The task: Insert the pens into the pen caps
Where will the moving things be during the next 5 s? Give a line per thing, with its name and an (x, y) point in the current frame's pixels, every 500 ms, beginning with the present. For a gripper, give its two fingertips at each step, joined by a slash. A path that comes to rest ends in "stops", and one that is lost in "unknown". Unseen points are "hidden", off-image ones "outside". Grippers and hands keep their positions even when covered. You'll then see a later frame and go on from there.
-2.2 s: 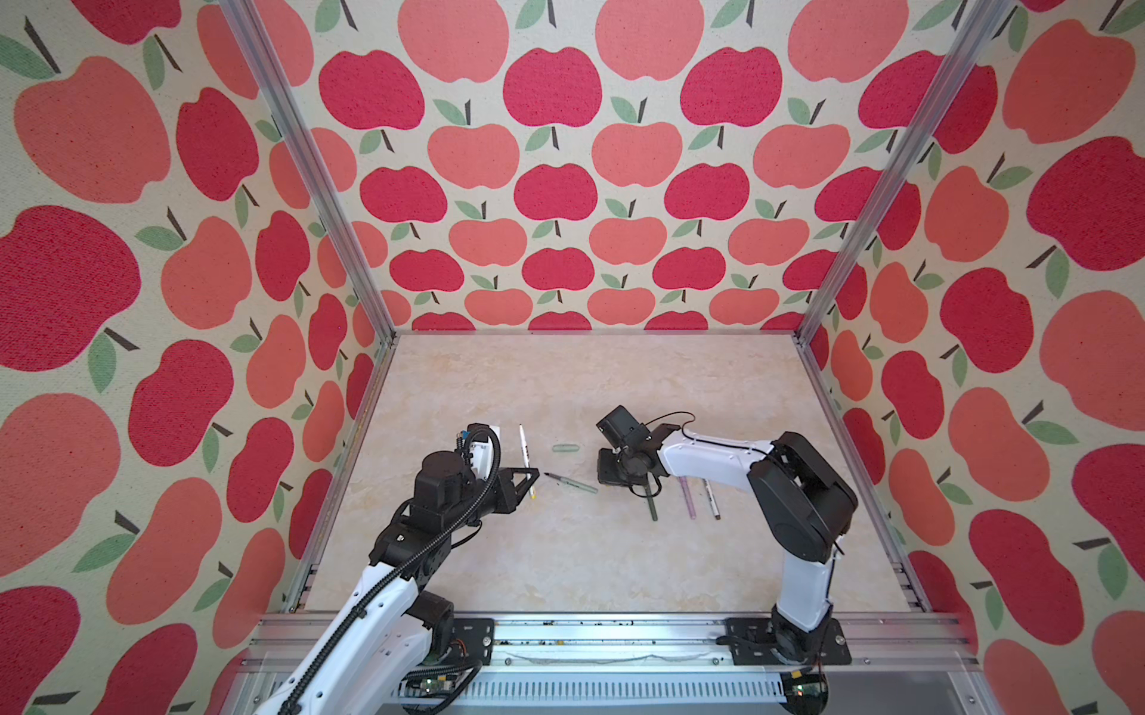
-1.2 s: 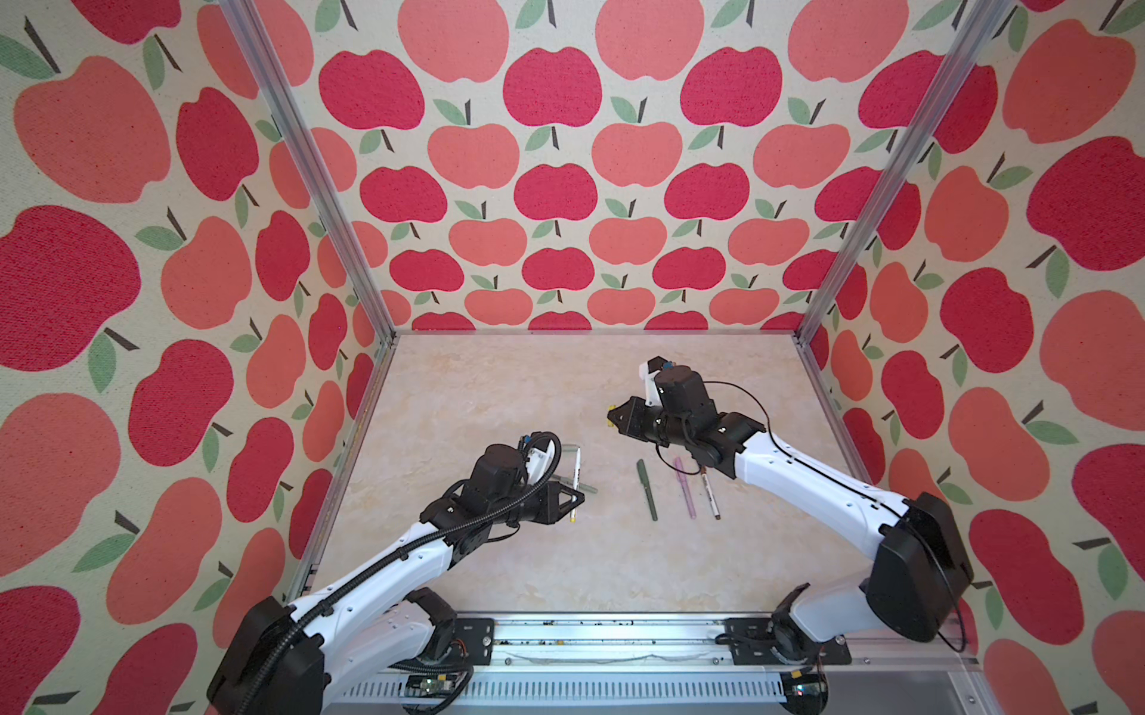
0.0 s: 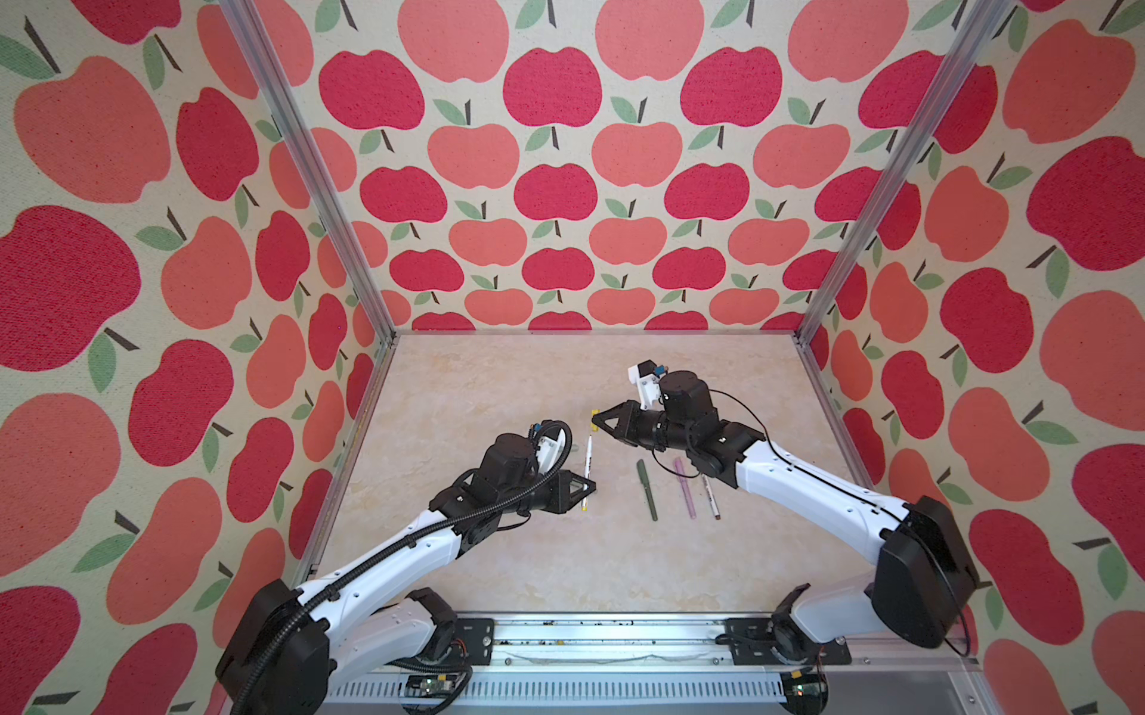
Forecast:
yellow pen cap: (594, 422) (591, 423) (589, 424) (589, 426) (590, 427) (589, 431) (586, 435) (585, 437) (589, 435) (593, 444) (593, 449)
robot's right gripper: (594, 419)/(596, 420) (592, 420)/(595, 421) (588, 422)/(590, 423) (588, 425)/(591, 426) (590, 427)/(593, 427) (590, 432)/(592, 432) (586, 437)/(588, 437) (585, 444)/(587, 444) (604, 437)/(618, 435) (594, 428)/(610, 426) (587, 432)/(597, 430)

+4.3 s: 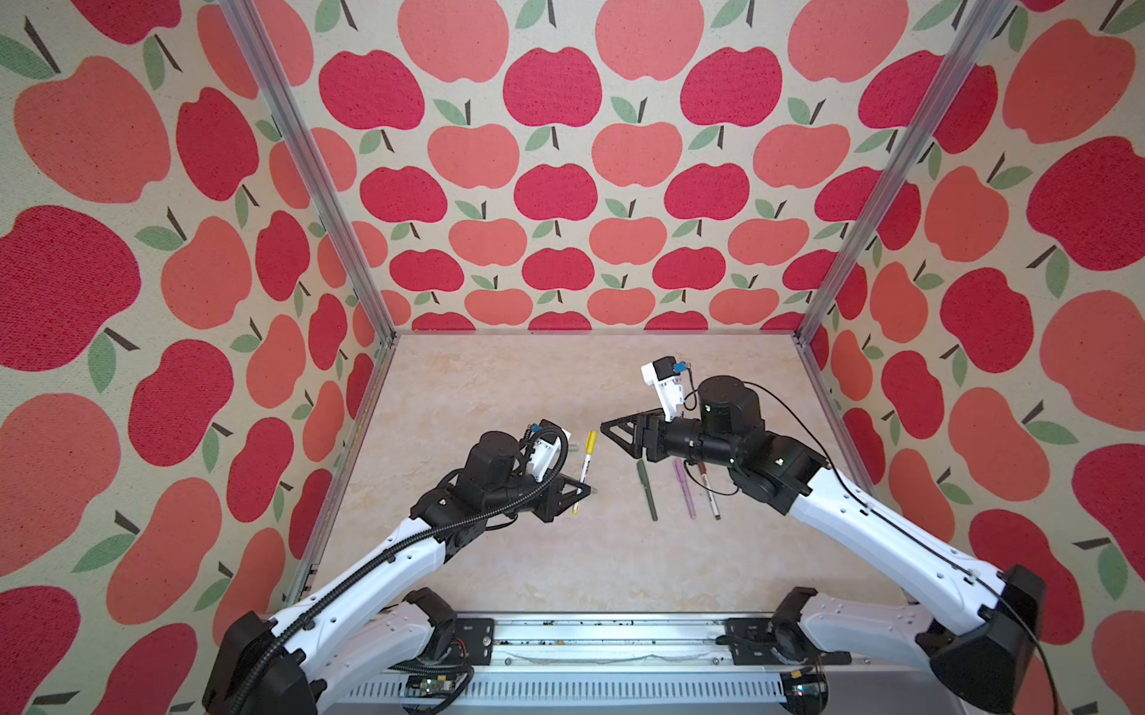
white pen with yellow end: (583, 477) (585, 483) (585, 482) (584, 476) (587, 458) (586, 442) (584, 438) (581, 443) (577, 450) (577, 461) (588, 458)
yellow pen cap: (592, 442) (594, 449) (592, 448) (592, 442) (592, 425) (592, 408) (591, 404) (587, 408) (580, 415) (578, 428) (587, 426)
robot's left gripper: (585, 488)/(589, 490) (587, 492)/(591, 495) (587, 490)/(590, 492) (587, 484)/(590, 486) (589, 462)/(593, 464) (590, 445)/(593, 447) (588, 440)/(591, 442) (585, 443)/(588, 445) (580, 456)/(583, 459) (580, 470)/(584, 471) (592, 467)/(596, 468)
robot's right gripper: (602, 427)/(618, 423) (588, 432)/(602, 431) (587, 435)/(591, 435) (585, 433)/(589, 433) (586, 414)/(589, 413) (586, 399)/(590, 399) (585, 395)/(589, 395) (582, 398)/(585, 398) (574, 406)/(578, 406) (581, 420)/(592, 419) (590, 451)/(600, 449)

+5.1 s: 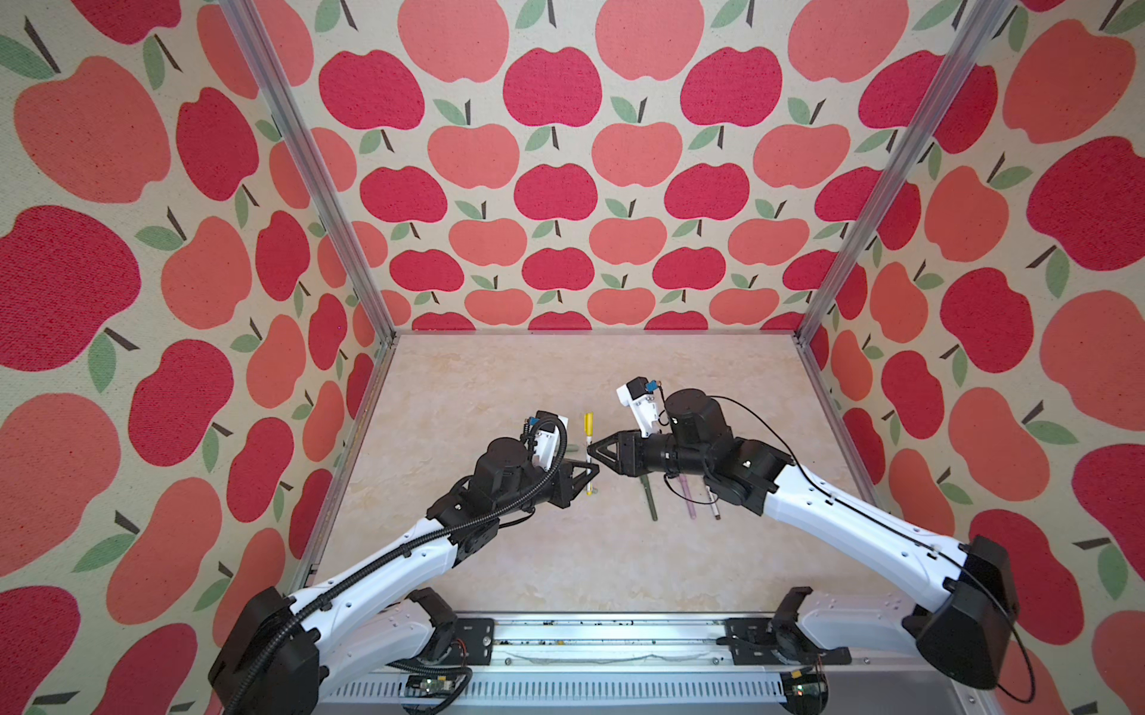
white pen with yellow end: (590, 458) (590, 454) (592, 451) (599, 465) (607, 483) (615, 500) stops
yellow pen cap: (589, 425) (589, 422) (592, 419) hidden hidden hidden hidden hidden hidden (610, 472) (610, 472)
robot's left gripper: (594, 467)/(597, 469) (596, 465)/(599, 466) (595, 463)/(599, 464) (570, 469)/(586, 474) (542, 466)/(561, 469) (542, 470)/(560, 472) (542, 471)/(561, 473) (541, 470)/(560, 472) (531, 470)/(554, 472) (500, 471)/(535, 471) (495, 483)/(530, 478)
robot's right gripper: (589, 450)/(598, 448) (584, 452)/(591, 451) (585, 450)/(588, 449) (600, 442)/(603, 442) (610, 481)/(614, 481) (612, 498)/(616, 498) (614, 495)/(618, 495) (611, 491)/(619, 491) (605, 481)/(620, 480) (564, 471)/(581, 463) (563, 484)/(578, 474)

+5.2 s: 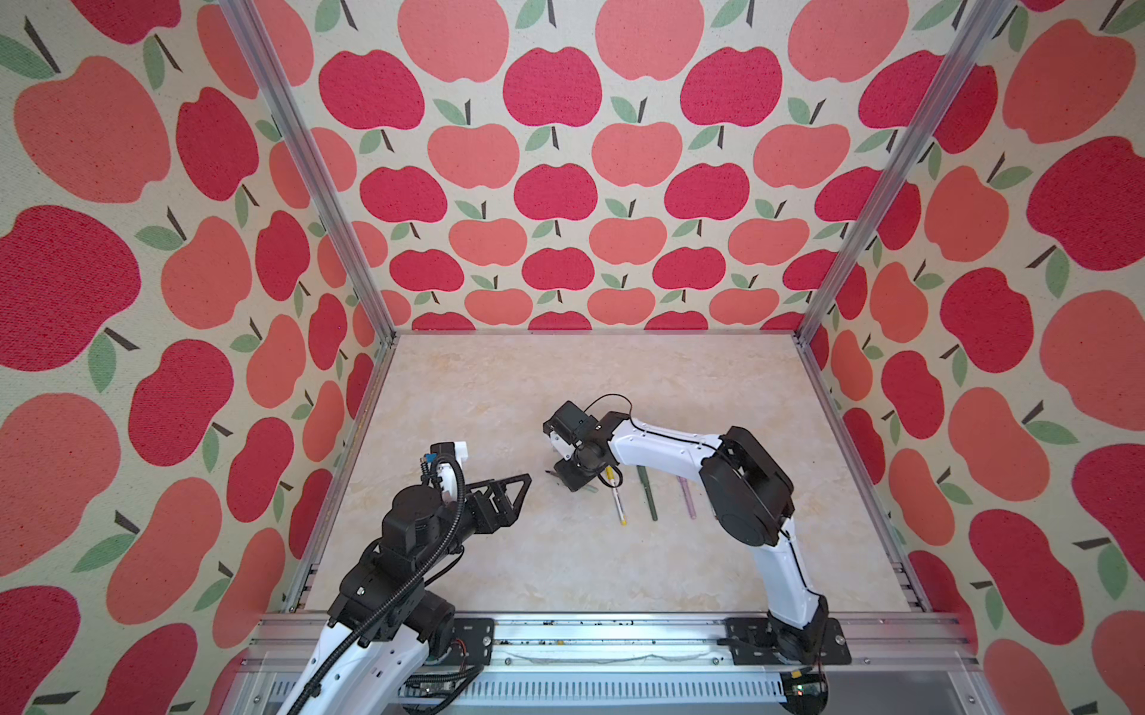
light green pen: (571, 483) (567, 483) (562, 468) (558, 454) (553, 440) (542, 445) (540, 445) (532, 457) (524, 470) (518, 479) (515, 482)
robot's left gripper: (495, 483)/(529, 478) (489, 496)/(522, 486) (505, 488)/(538, 486) (533, 486)/(558, 487) (545, 472)/(561, 472) (549, 466)/(561, 466) (554, 466)/(557, 466) (550, 465)/(553, 465) (532, 483)/(536, 482) (526, 504)/(530, 502) (524, 510)/(528, 508)
robot's right gripper: (564, 483)/(574, 475) (562, 480)/(565, 477) (554, 454)/(557, 454) (552, 446)/(554, 446) (550, 438)/(551, 438) (542, 447)/(543, 447) (539, 447)/(540, 447) (543, 449)/(547, 447) (559, 430)/(571, 423) (567, 448)/(579, 435) (560, 449)/(571, 434)

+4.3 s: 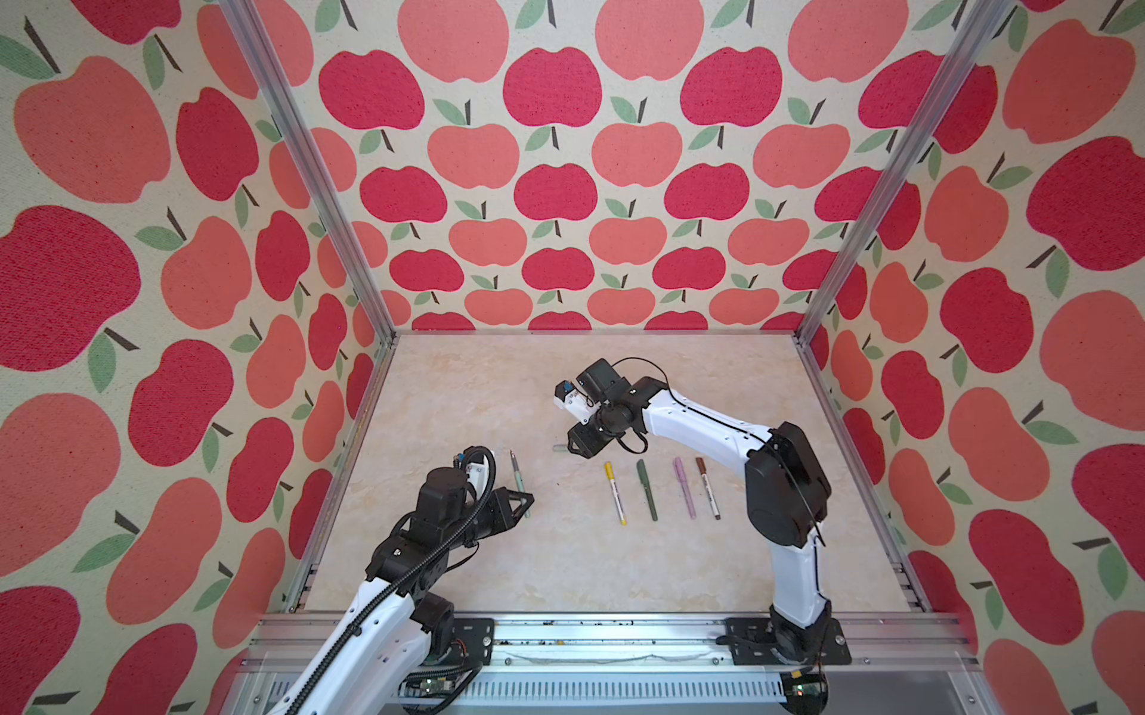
robot's right gripper: (570, 449)/(582, 438) (561, 449)/(573, 434) (563, 451)/(571, 440) (563, 451)/(569, 446) (571, 464)/(577, 462) (556, 491)/(563, 483) (555, 495)/(570, 477) (556, 481)/(572, 464) (563, 480)/(579, 463) (567, 465)/(589, 450) (563, 465)/(587, 467)

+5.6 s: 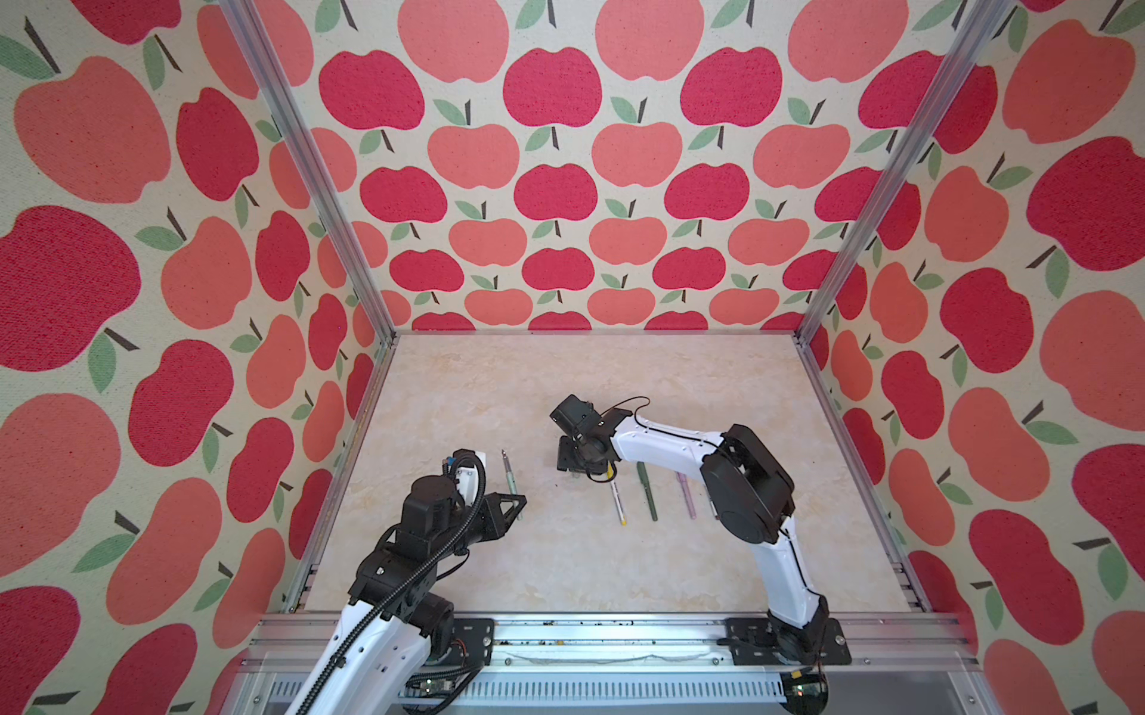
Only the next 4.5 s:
light green pen: (510, 477) (515, 483) (521, 488) (532, 492) (546, 490) (558, 487) (564, 482) stops
robot's left gripper: (520, 501)/(524, 500) (523, 508)/(527, 507) (529, 512)/(532, 511) (539, 515)/(543, 514) (552, 515)/(556, 515) (565, 511)/(569, 511) (571, 504)/(575, 503) stops
robot's right gripper: (561, 463)/(581, 465) (559, 460)/(573, 457) (572, 465)/(577, 464) (577, 466)/(582, 465) (580, 431)/(585, 430) (569, 423)/(574, 423) (564, 427)/(567, 428) (561, 430)/(565, 431) stops

